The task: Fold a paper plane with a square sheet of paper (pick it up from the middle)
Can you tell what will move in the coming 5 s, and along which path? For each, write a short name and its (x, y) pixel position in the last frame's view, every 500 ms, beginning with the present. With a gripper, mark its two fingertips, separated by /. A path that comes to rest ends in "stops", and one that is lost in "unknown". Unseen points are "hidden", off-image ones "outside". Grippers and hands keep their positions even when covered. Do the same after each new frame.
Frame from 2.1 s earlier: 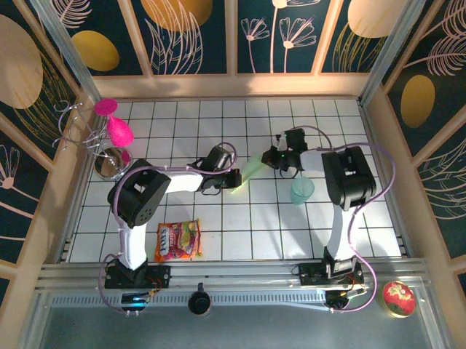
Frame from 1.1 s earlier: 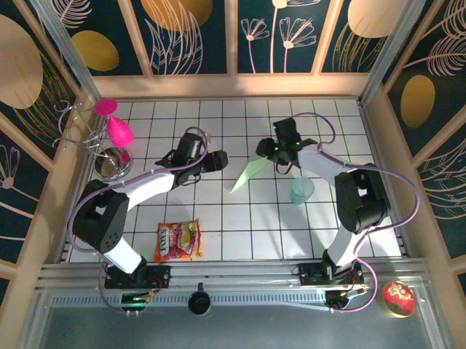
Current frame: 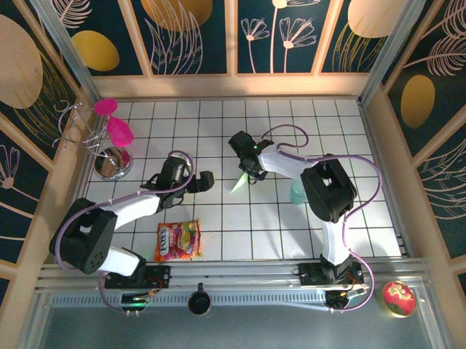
green paper plane: (251, 169) (251, 170) (248, 171) (235, 167) (232, 172) (237, 173) (238, 173) (237, 172) (234, 169) (234, 172) (235, 173)
robot's left gripper: (188, 180)/(210, 177) (188, 180)/(210, 178) (188, 179)/(209, 176) (185, 172)/(205, 166) (197, 177)/(210, 170) (215, 176)/(223, 171) (225, 172)/(230, 169) (225, 170)/(225, 170) (218, 169)/(218, 169) (216, 175)/(217, 174) (211, 169)/(216, 166)
robot's right gripper: (249, 166)/(259, 171) (252, 168)/(256, 171) (255, 165)/(255, 165) (235, 162)/(235, 162) (241, 168)/(241, 168) (247, 168)/(247, 168) stops

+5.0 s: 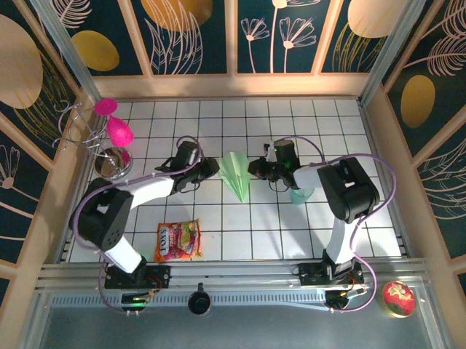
green paper plane: (235, 173) (236, 173) (236, 174) (236, 174) (237, 174) (235, 174) (235, 156) (234, 136) stops
robot's left gripper: (211, 169)/(216, 166) (222, 180)/(228, 176) (228, 184)/(235, 180) (233, 183)/(241, 179) (234, 182)/(242, 179) (233, 181)/(235, 181) (232, 157)/(232, 157) (229, 138)/(229, 138) (228, 139)/(233, 138) (226, 140)/(234, 140) (224, 141)/(236, 140)
robot's right gripper: (247, 168)/(247, 168) (245, 167)/(245, 167) (245, 167)/(245, 167) (245, 167)/(245, 167) (243, 168)/(243, 169) (243, 168)/(248, 170) (266, 145)/(276, 150) (281, 145)/(293, 152) stops

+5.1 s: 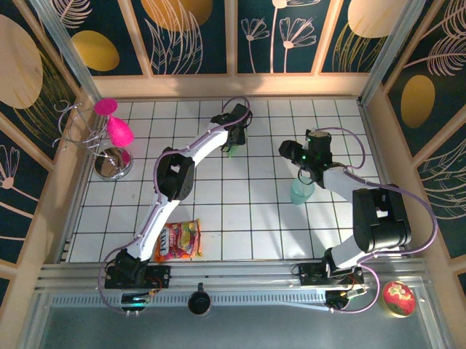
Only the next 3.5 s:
robot's left gripper: (224, 141)/(236, 140) (225, 139)/(238, 136) (195, 121)/(221, 114) (133, 161)/(160, 150) (108, 175)/(134, 162) (118, 165)/(145, 158) (123, 160)/(149, 156) (123, 160)/(149, 155)
robot's right gripper: (282, 147)/(293, 153) (283, 147)/(294, 153) (304, 125)/(322, 134) (347, 133)/(370, 150) (343, 157)/(365, 171) (330, 157)/(353, 166) (319, 155)/(343, 161) (319, 154)/(343, 160)

